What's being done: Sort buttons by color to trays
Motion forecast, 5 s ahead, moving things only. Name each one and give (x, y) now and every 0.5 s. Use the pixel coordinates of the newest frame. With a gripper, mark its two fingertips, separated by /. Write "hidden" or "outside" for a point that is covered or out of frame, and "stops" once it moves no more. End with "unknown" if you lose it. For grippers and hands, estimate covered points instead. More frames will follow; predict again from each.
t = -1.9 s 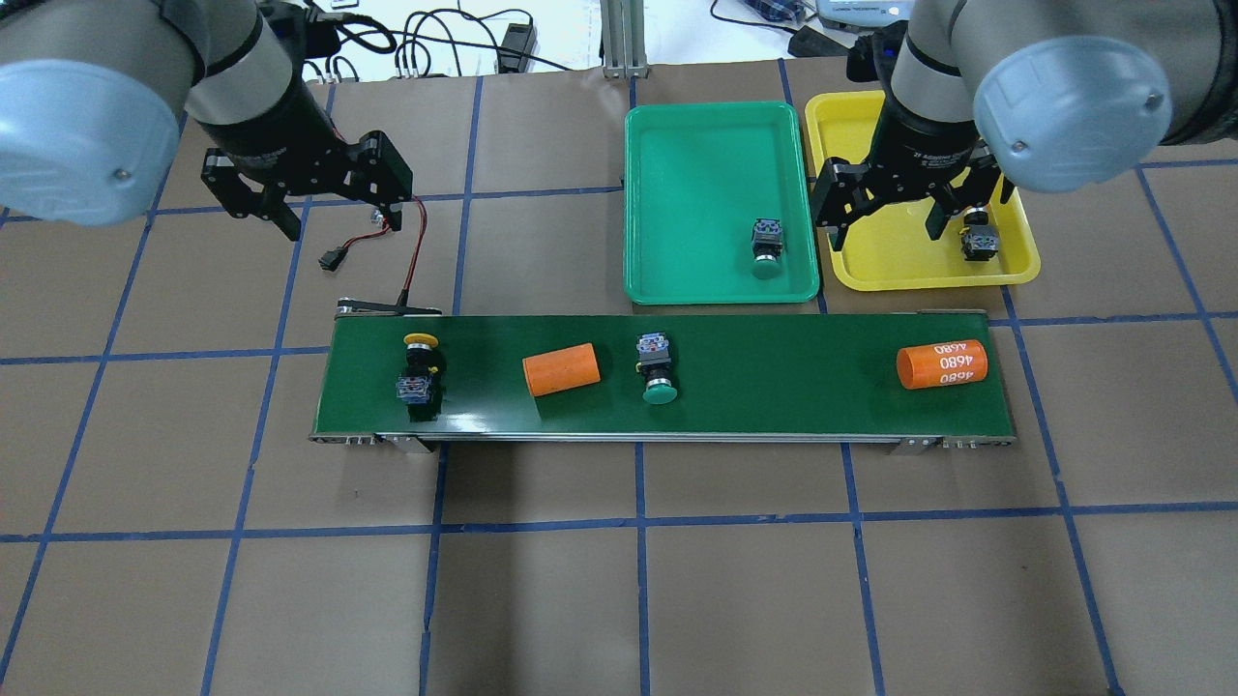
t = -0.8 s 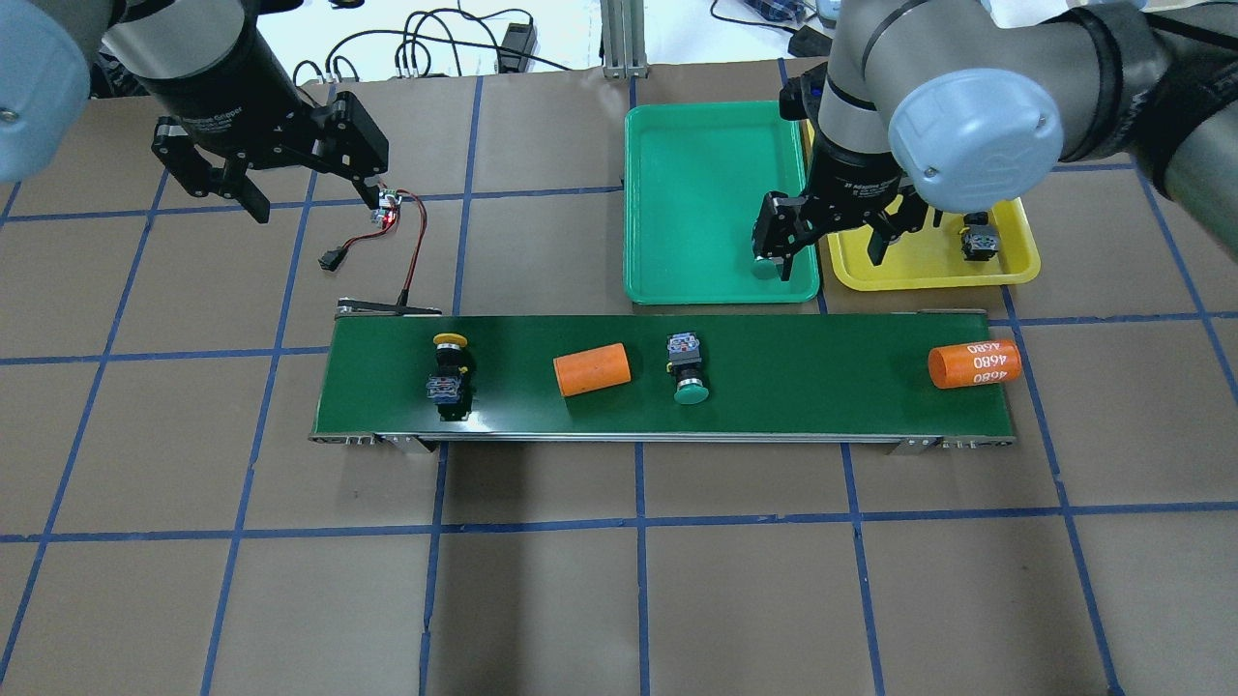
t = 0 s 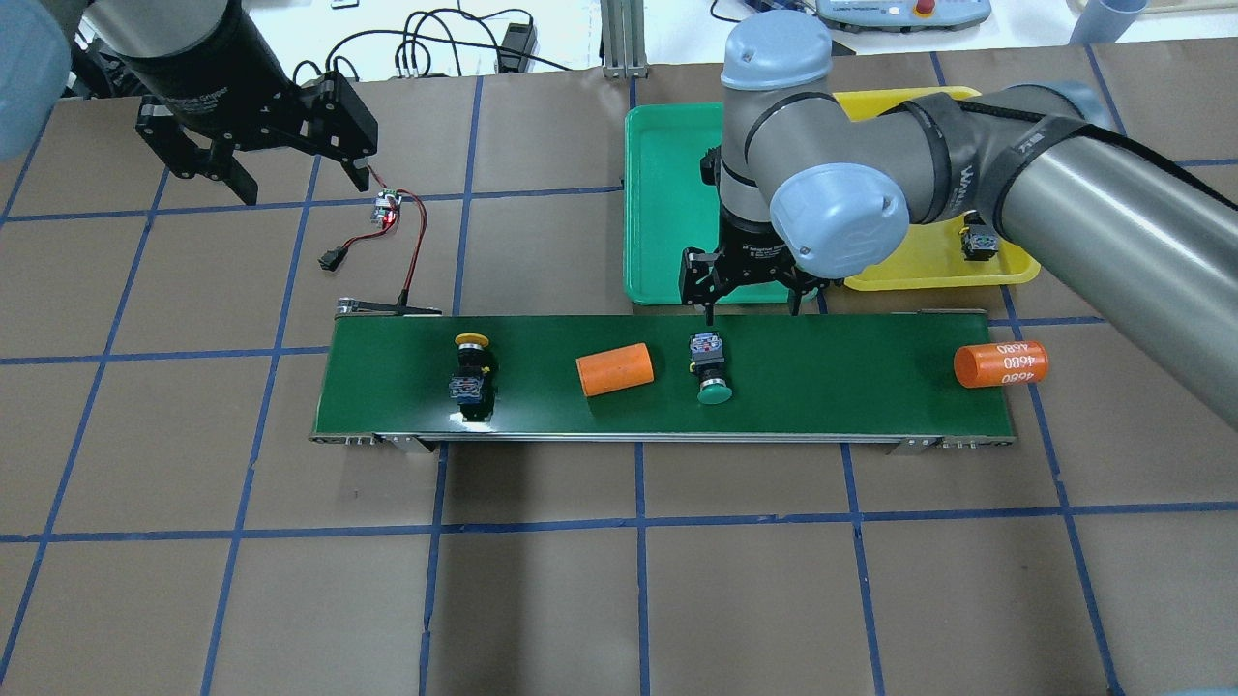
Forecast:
green-capped push button: (710, 367) (724, 367) (740, 367) (754, 330) (758, 226) (735, 211) (724, 219) stops
yellow-capped push button: (470, 369) (484, 369) (498, 369) (511, 369) (524, 369) (538, 369) (552, 369) (566, 369) (580, 369) (594, 369) (607, 369)
plain orange cylinder: (615, 369) (629, 369) (643, 369) (657, 369) (671, 367) (685, 367) (699, 367) (713, 367) (727, 367) (741, 367) (755, 367)
orange cylinder with white print: (1000, 363) (1048, 358) (1060, 348) stops
robot's right gripper: (713, 318)/(790, 309) (701, 342)/(776, 336) (712, 362)/(775, 357) (733, 336)/(765, 334) (738, 215)/(769, 213) (717, 199)/(746, 198) (700, 192)/(764, 192) (736, 198)/(817, 198) (774, 224)/(866, 225) (774, 237)/(865, 239) (770, 248)/(858, 250)

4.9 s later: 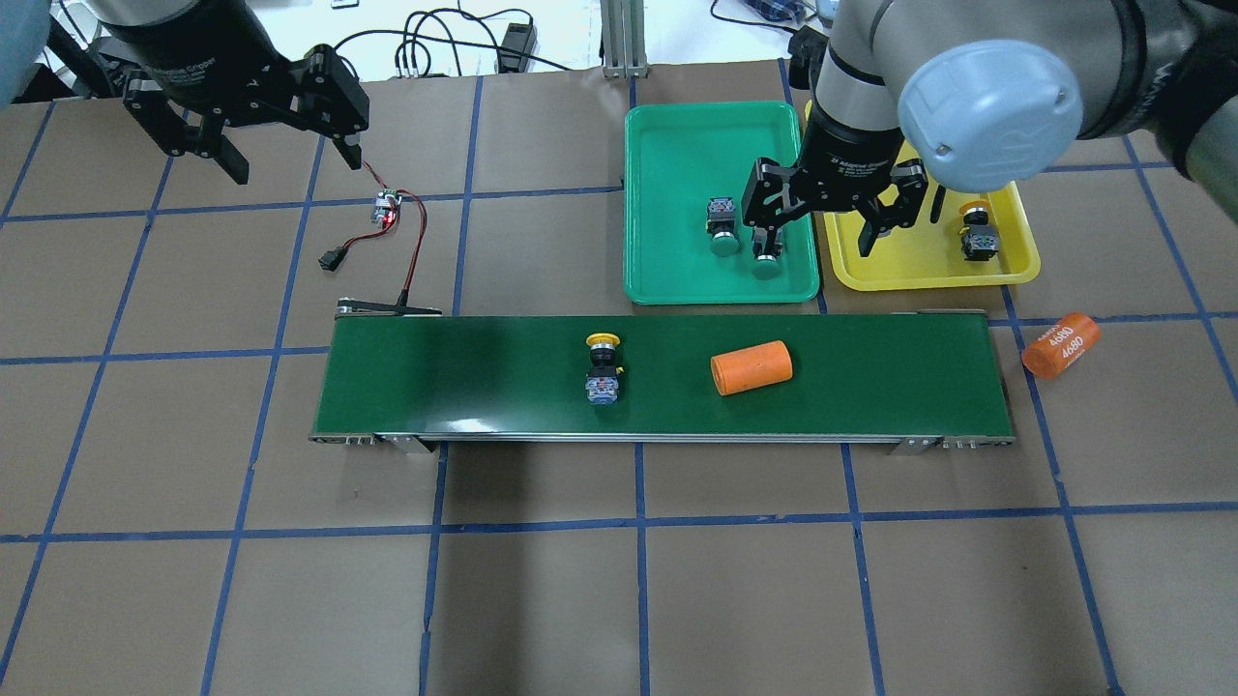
yellow-capped push button: (604, 369) (617, 369) (632, 369) (647, 369) (661, 369) (678, 369) (693, 369) (709, 369) (725, 369) (740, 369) (754, 358)
plain orange cylinder: (750, 367) (766, 367) (782, 367) (797, 367) (812, 367) (829, 367) (844, 366) (860, 365) (877, 365) (893, 365) (909, 365)
robot's right gripper: (771, 248)/(859, 249) (771, 245)/(857, 247) (773, 246)/(859, 247) (772, 246)/(859, 248) (772, 247)/(859, 247) (773, 248)/(859, 249) (772, 255)/(858, 256) (760, 270)/(845, 271) (734, 302)/(816, 300) (729, 340)/(808, 337) (729, 361)/(804, 358)

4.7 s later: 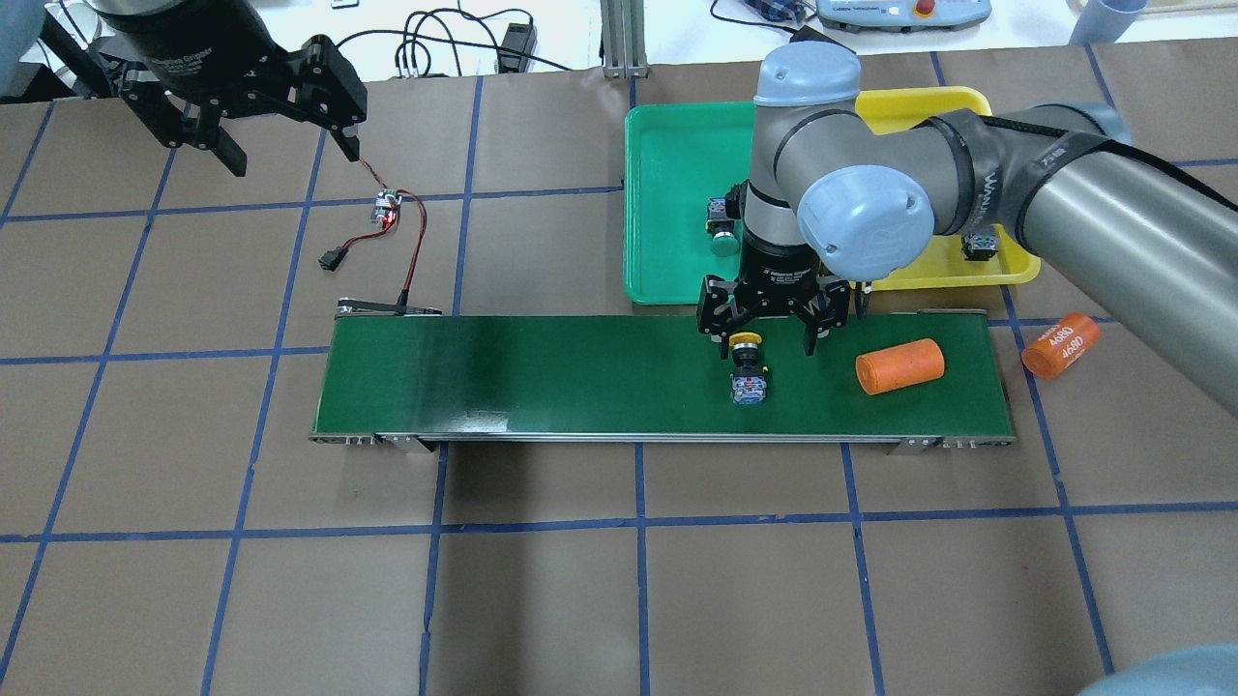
yellow-capped push button: (747, 369) (761, 349) (774, 329) (804, 286) (839, 235) (900, 206) (932, 218) (932, 230) stops
plain orange cylinder: (900, 365) (916, 365) (932, 365) (947, 365) (965, 365) (981, 365) (1007, 367) (1045, 373) (1074, 411) (1082, 439) (1089, 458)
robot's right gripper: (729, 353)/(806, 350) (734, 366)/(800, 364) (757, 354)/(787, 353) (790, 281)/(821, 282) (824, 228)/(854, 228) (891, 200)/(919, 198) (927, 208)/(954, 205) (910, 193)/(988, 188) (870, 228)/(964, 221) (818, 260)/(918, 251) (836, 255)/(937, 258)

